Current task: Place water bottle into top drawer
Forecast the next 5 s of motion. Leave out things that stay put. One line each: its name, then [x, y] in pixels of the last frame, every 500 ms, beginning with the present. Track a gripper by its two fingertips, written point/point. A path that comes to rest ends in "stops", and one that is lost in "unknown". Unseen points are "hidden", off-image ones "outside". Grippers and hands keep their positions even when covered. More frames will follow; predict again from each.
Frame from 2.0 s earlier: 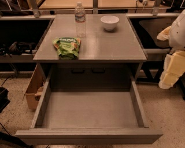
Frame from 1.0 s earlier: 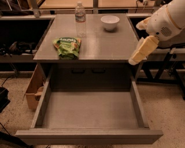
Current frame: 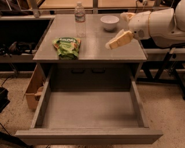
robot gripper: [107, 47]/[121, 15] [104, 42]/[119, 13] [93, 27]/[112, 6] [84, 18]/[106, 0] [78, 16]/[101, 0] [75, 17]/[96, 3] [71, 17]/[93, 5] [72, 17]/[87, 9] [73, 17]/[82, 12] [74, 17]/[81, 13] [75, 16]/[80, 14]

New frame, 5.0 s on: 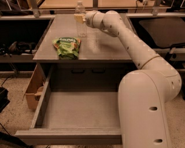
clear plastic water bottle: [81, 19] [84, 14] [86, 10] [105, 19] [119, 35] [119, 53] [111, 66] [110, 68] [104, 70] [90, 76] [78, 83]
robot gripper: [75, 16]/[80, 14] [77, 12]/[82, 9] [79, 8]/[85, 3] [96, 17]/[102, 11] [111, 34]/[118, 25] [112, 52]/[119, 43] [105, 65]/[112, 57] [103, 67]/[110, 58] [98, 70]/[105, 60] [84, 76]/[91, 66] [72, 84]/[78, 73]

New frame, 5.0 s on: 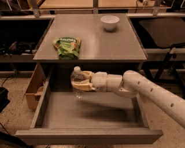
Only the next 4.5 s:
clear plastic water bottle: [78, 83] [74, 89] [71, 92] stops
robot gripper: [72, 84]/[78, 73] [68, 90]/[74, 80] [65, 93]/[71, 83] [65, 93]/[72, 82] [65, 95]/[72, 82] [65, 102]/[74, 80] [67, 106]/[76, 76] [71, 102]/[76, 70] [80, 93]/[78, 59] [86, 88]/[79, 51]

